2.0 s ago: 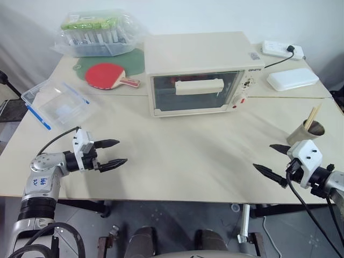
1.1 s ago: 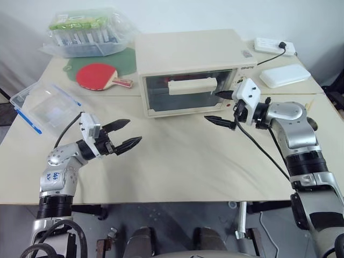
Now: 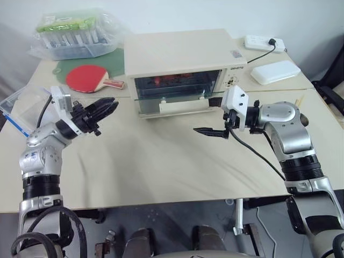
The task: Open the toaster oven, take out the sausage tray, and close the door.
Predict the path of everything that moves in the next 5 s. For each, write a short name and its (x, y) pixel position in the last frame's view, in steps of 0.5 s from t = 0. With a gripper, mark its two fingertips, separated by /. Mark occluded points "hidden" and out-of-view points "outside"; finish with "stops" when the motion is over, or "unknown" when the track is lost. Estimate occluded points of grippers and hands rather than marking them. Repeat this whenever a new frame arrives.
glass toaster oven door: (179, 105) (180, 112) (187, 120) (190, 129) (186, 131) (183, 133) (180, 136) (178, 137) (176, 138) stops
metal baking tray: (175, 80) (175, 81) (185, 80) (187, 80) (182, 80) (178, 80) (175, 80) (174, 81) (172, 82) stops
red sausage: (157, 78) (157, 79) (167, 79) (169, 79) (165, 79) (160, 79) (157, 79) (156, 80) (154, 82) stops
split red sausage: (177, 76) (177, 76) (187, 77) (189, 77) (184, 77) (180, 76) (177, 77) (175, 78) (174, 80) stops
left gripper: (115, 98)/(119, 102) (143, 103)/(145, 105) (150, 110)/(152, 112) (161, 127)/(161, 128) (153, 120)/(155, 122) (146, 113)/(148, 115) (133, 114)/(138, 118) (121, 113)/(135, 122) (115, 112)/(135, 123) (117, 111)/(136, 123) (119, 111)/(138, 122)
right gripper: (200, 102)/(193, 129) (198, 113)/(191, 140) (211, 138)/(209, 163) (222, 159)/(227, 190) (203, 130)/(207, 152) (185, 100)/(188, 114) (175, 90)/(177, 99) (173, 89)/(175, 96) (172, 89)/(173, 95) (170, 89)/(171, 94) (169, 89)/(169, 92)

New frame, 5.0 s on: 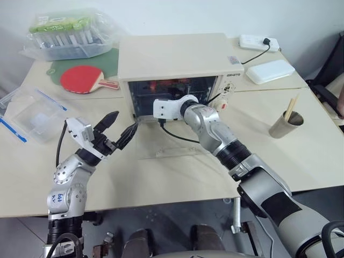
glass toaster oven door: (175, 140) (175, 140) (174, 140) (176, 139) (179, 139) (182, 138) (183, 137) stops
metal baking tray: (171, 84) (171, 84) (171, 87) (173, 92) (176, 98) (181, 107) (185, 117) (186, 122) (186, 124) (188, 122) (185, 133)
red sausage: (153, 83) (153, 84) (154, 87) (156, 92) (159, 98) (162, 106) (165, 116) (165, 123) (165, 125) (166, 123) (163, 132)
split red sausage: (173, 81) (174, 82) (175, 85) (178, 90) (183, 95) (187, 103) (189, 112) (190, 117) (191, 118) (193, 117) (190, 129)
left gripper: (119, 111)/(138, 122) (119, 112)/(138, 123) (119, 112)/(138, 123) (116, 111)/(135, 122) (115, 112)/(132, 122) (116, 112)/(131, 121) (124, 115)/(135, 123) (141, 118)/(142, 125) (154, 125)/(150, 130) (159, 130)/(157, 133) (156, 139)/(154, 142)
right gripper: (169, 89)/(169, 92) (168, 90)/(169, 92) (169, 95)/(169, 97) (171, 102)/(172, 105) (174, 109)/(175, 112) (179, 118)/(179, 121) (182, 128)/(183, 131) (184, 135)/(185, 138) (185, 138)/(186, 141) (185, 138)/(187, 141) (181, 141)/(184, 157)

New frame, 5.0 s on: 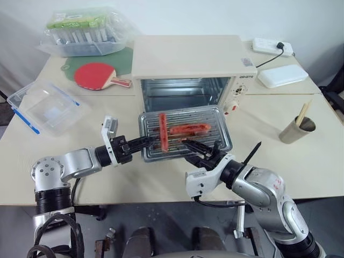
glass toaster oven door: (185, 137) (189, 136) (188, 136) (188, 136) (188, 136) (187, 124) (188, 98) (190, 97) (196, 98) (194, 97) (184, 97)
metal baking tray: (185, 133) (174, 142) (141, 148) (109, 153) (83, 159) (82, 161) (100, 159) (150, 159) (182, 156) (189, 152) (184, 153)
red sausage: (163, 132) (155, 141) (125, 150) (95, 158) (71, 166) (71, 168) (87, 164) (133, 160) (164, 152) (173, 148) (172, 149)
split red sausage: (190, 129) (178, 138) (154, 145) (130, 153) (110, 160) (108, 160) (123, 161) (164, 170) (190, 171) (197, 167) (194, 165)
left gripper: (156, 139)/(154, 142) (147, 147)/(145, 149) (118, 158)/(117, 161) (90, 169)/(90, 172) (68, 179)/(69, 182) (68, 180)/(69, 183) (83, 175)/(84, 178) (126, 168)/(125, 170) (156, 156)/(155, 159) (159, 149)/(157, 151) (149, 144)/(146, 147)
right gripper: (181, 141)/(184, 157) (189, 160)/(193, 190) (200, 156)/(203, 177) (211, 153)/(212, 163) (218, 150)/(218, 152) (216, 132)/(217, 133) (219, 103)/(220, 105) (218, 136)/(219, 138) (227, 137)/(227, 139) (230, 137)/(231, 138) (233, 137)/(234, 138)

